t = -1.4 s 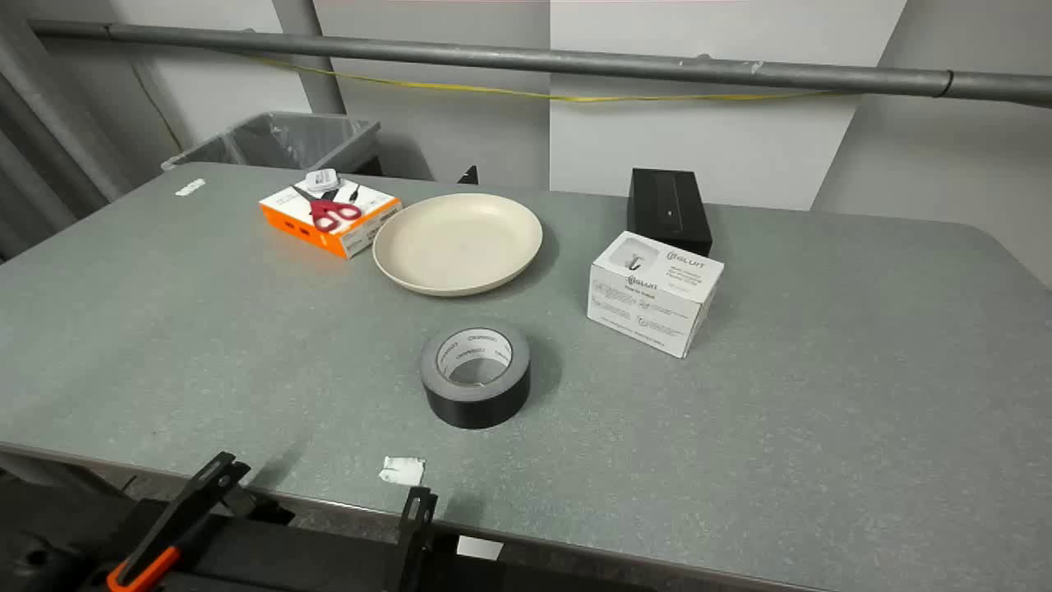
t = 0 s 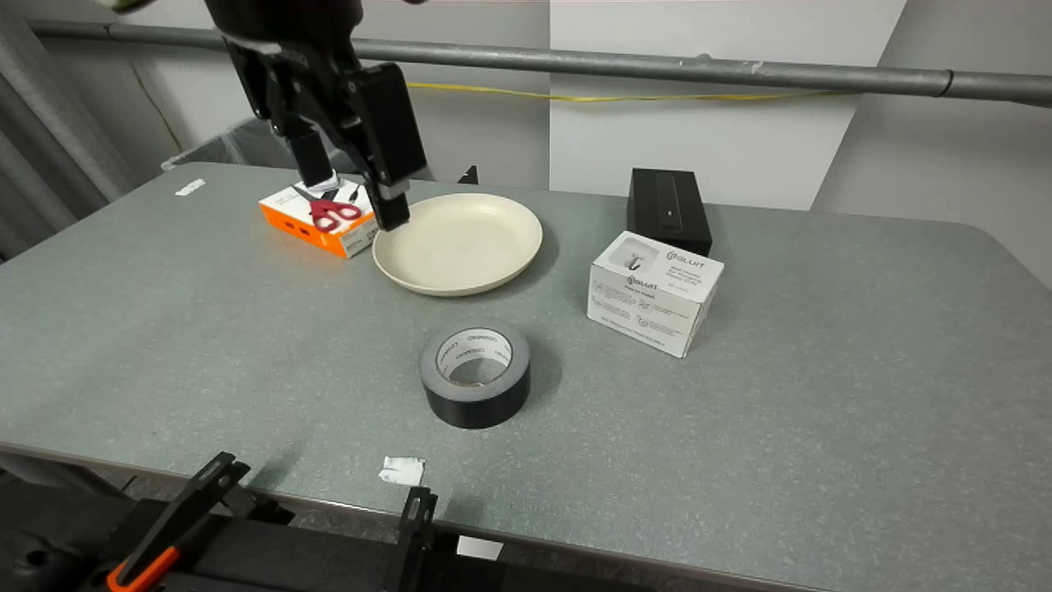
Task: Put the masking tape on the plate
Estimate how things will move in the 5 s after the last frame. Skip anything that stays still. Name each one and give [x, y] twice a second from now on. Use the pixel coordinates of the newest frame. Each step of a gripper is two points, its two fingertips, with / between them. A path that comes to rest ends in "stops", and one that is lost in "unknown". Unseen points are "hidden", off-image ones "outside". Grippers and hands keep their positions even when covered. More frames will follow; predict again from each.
roll of gray tape: [475, 373] [475, 373] [475, 373] [477, 374] [480, 345] [483, 288] [478, 287] [473, 262] [469, 220] stops
black robot gripper: [319, 181]/[393, 224] [345, 215]/[415, 258] [388, 282]/[449, 323] [435, 334]/[472, 361] [451, 317]/[472, 333] [443, 257]/[464, 274] [436, 256]/[459, 272] [438, 233]/[456, 248] [444, 194]/[456, 207] stops

